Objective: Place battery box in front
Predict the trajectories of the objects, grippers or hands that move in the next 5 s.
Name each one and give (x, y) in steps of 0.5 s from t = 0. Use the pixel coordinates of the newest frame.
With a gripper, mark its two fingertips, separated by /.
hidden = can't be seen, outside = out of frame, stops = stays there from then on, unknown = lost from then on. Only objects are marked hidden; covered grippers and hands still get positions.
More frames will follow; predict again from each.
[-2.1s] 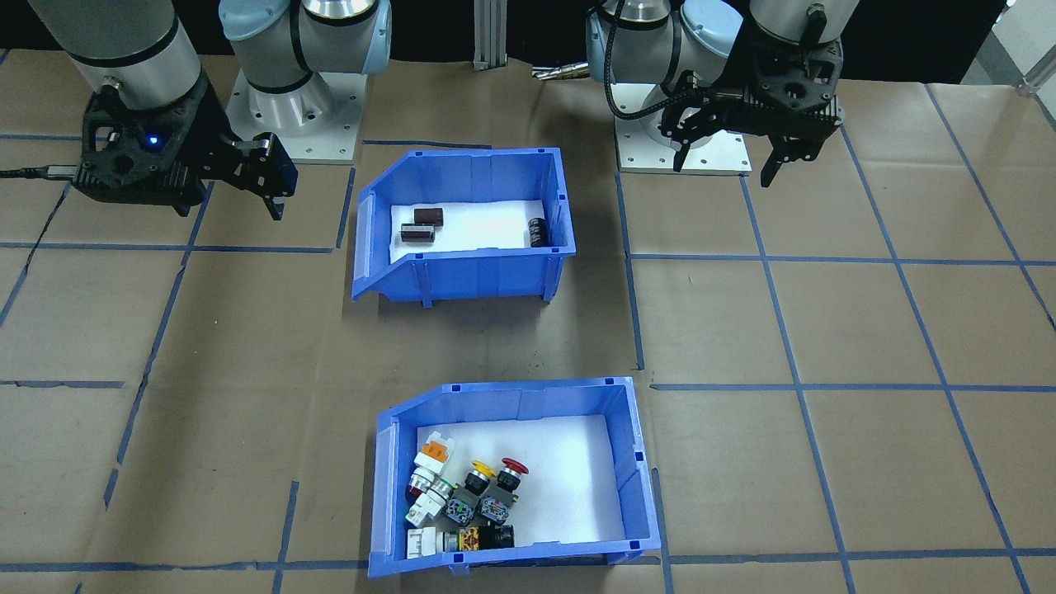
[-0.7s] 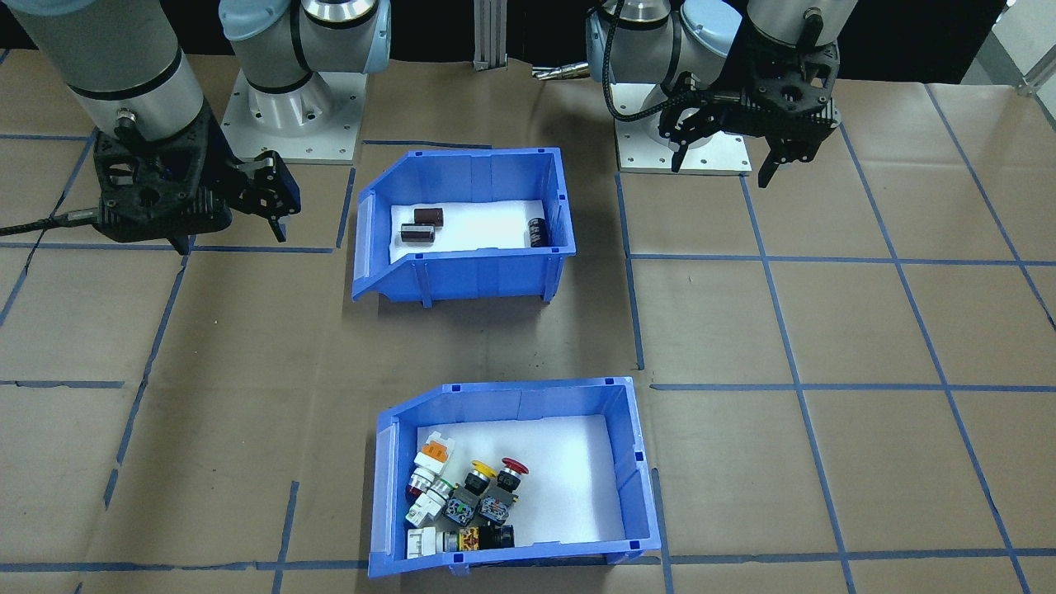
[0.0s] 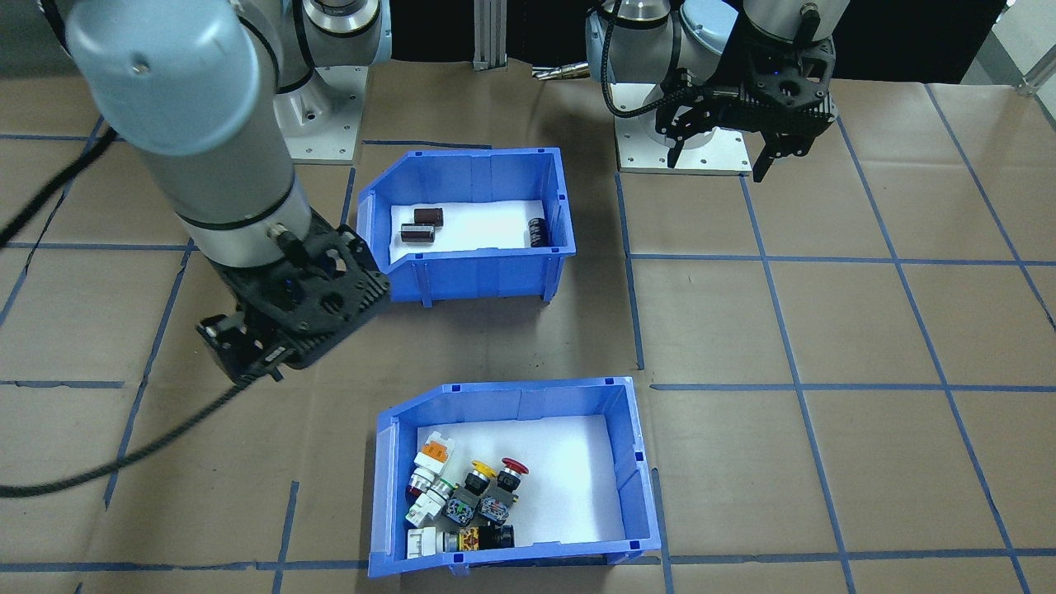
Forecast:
blue bin with colourful push buttons: (513, 475) (513, 475) (513, 475) (513, 475) (513, 475) (513, 475) (487, 486) (445, 504) (395, 518) (246, 488) (97, 459)
left gripper: (277, 378)/(350, 340) (398, 401)/(439, 367) (519, 424)/(529, 394) (554, 433)/(555, 403) (558, 436)/(559, 407) (555, 434)/(555, 416) (526, 442)/(526, 430) (483, 457)/(483, 444) (430, 467)/(430, 454) (247, 424)/(250, 411) (64, 381)/(70, 368)
right gripper: (670, 167)/(757, 182) (631, 151)/(691, 167) (591, 136)/(625, 152) (559, 133)/(577, 151) (529, 135)/(536, 154) (512, 142)/(514, 162) (504, 150)/(505, 168) (499, 159)/(500, 172) (495, 167)/(494, 177) (488, 172)/(487, 182) (481, 177)/(480, 187)

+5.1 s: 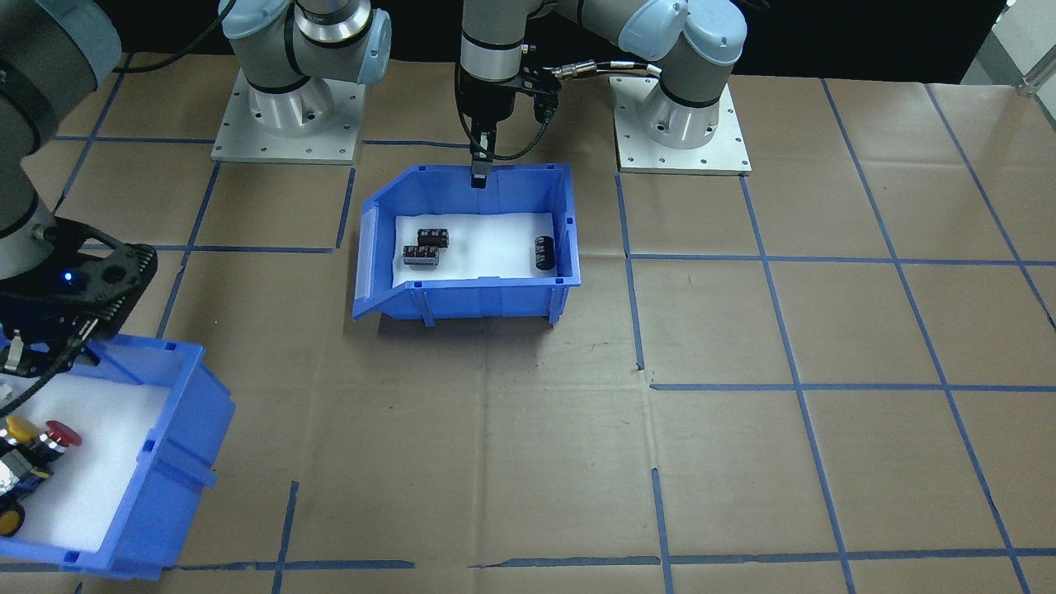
blue bin with dark batteries: (469, 244) (547, 284) (588, 353) (566, 431) (501, 490) (480, 499) (478, 494) (477, 488) stops
blue bin with colourful push buttons: (69, 454) (101, 365) (118, 322) (123, 317) (124, 316) (142, 300) (187, 287) (236, 274) (285, 263) (343, 268) (402, 273)
left gripper: (30, 373)/(36, 360) (93, 294)/(98, 283) (123, 255)/(128, 245) (128, 249)/(133, 239) (129, 249)/(134, 239) (147, 236)/(152, 226) (199, 225)/(203, 215) (255, 214)/(258, 204) (311, 205)/(313, 195) (367, 211)/(369, 202) (423, 218)/(425, 208)
right gripper: (480, 178)/(478, 188) (552, 214)/(551, 224) (594, 278)/(592, 289) (577, 350)/(575, 362) (519, 408)/(517, 419) (496, 417)/(494, 428) (510, 395)/(509, 414) (528, 371)/(527, 397) (548, 344)/(550, 376) (595, 292)/(627, 313) (641, 239)/(704, 249)

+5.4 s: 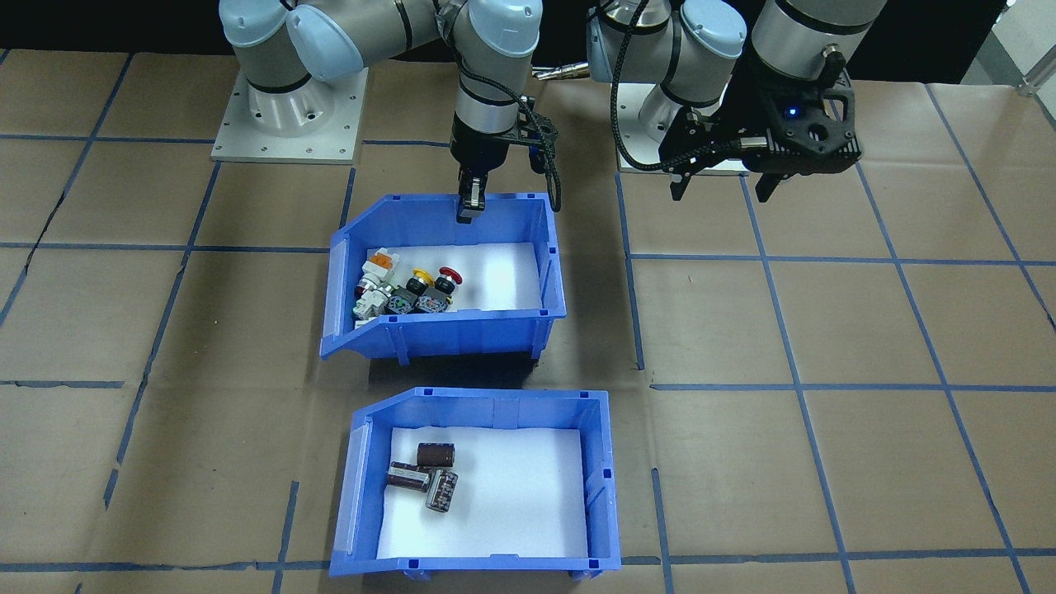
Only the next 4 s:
left gripper: (465, 223)/(467, 213) (450, 226)/(454, 212) (436, 230)/(440, 211) (421, 234)/(427, 210) (346, 239)/(378, 222) (263, 244)/(325, 237) (181, 250)/(271, 251) (170, 251)/(265, 255) (181, 252)/(272, 257)
right gripper: (676, 200)/(762, 201) (679, 191)/(764, 199) (681, 183)/(767, 196) (683, 174)/(769, 193) stops

